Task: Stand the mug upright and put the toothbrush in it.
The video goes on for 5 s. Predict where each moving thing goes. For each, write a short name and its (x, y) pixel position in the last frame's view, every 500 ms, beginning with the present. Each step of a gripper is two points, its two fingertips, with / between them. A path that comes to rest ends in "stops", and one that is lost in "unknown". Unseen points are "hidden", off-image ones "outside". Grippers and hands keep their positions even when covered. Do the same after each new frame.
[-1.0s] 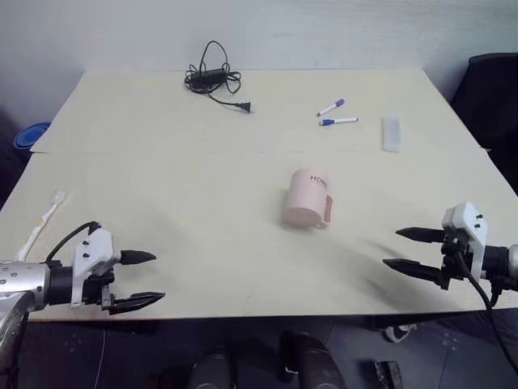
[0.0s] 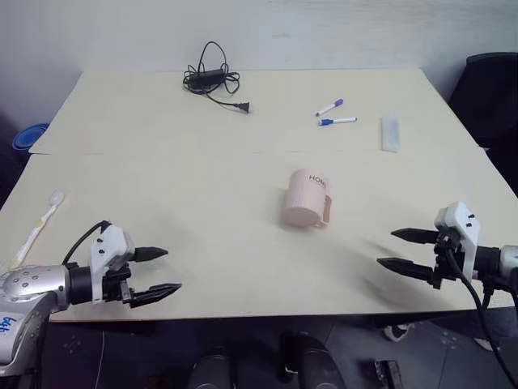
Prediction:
pink mug: (307, 199) (307, 199) (299, 194) (299, 194) (289, 177) (273, 148) (269, 171) (265, 191) (273, 193) (271, 192) (262, 192)
white and yellow toothbrush: (37, 229) (35, 231) (35, 231) (29, 235) (28, 236) (28, 236) (28, 236) (28, 235) (35, 228) (33, 228) (21, 238)
left gripper: (168, 252)/(182, 284) (210, 221)/(222, 257) (244, 219)/(248, 264) (244, 217)/(251, 262) (241, 213)/(248, 256) (236, 208)/(244, 250) (215, 202)/(229, 239) (196, 196)/(215, 228) outside (18, 226)/(15, 231) (43, 225)/(39, 232)
right gripper: (390, 233)/(376, 260) (361, 199)/(342, 213) (316, 203)/(314, 207) (316, 203)/(315, 208) (309, 179)/(309, 185) (296, 139)/(299, 146) (307, 165)/(297, 179) (317, 188)/(297, 209) (320, 181)/(315, 214) (319, 177)/(319, 215) (328, 165)/(325, 209)

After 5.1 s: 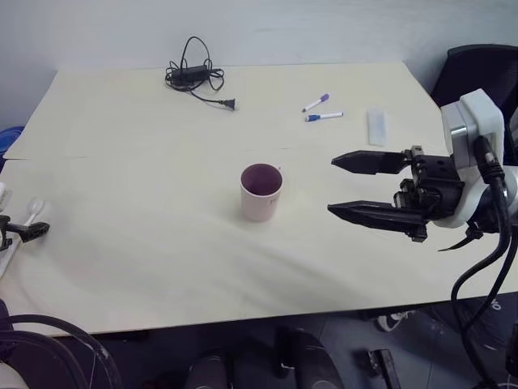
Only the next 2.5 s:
pink mug: (261, 192) (256, 193) (265, 192) (270, 191) (273, 191) (275, 191)
white and yellow toothbrush: (18, 241) (23, 247) (51, 233) (229, 76) (265, 117) (290, 176)
left gripper: (49, 225)/(45, 233) (44, 231)/(40, 237) (68, 216)/(66, 220) (239, 66)/(241, 70) (274, 92)/(279, 96) (274, 121)/(287, 128)
right gripper: (331, 162)/(327, 207) (339, 148)/(332, 191) (339, 154)/(333, 197) (359, 157)/(351, 196) (371, 163)/(360, 200) (380, 166)/(367, 203)

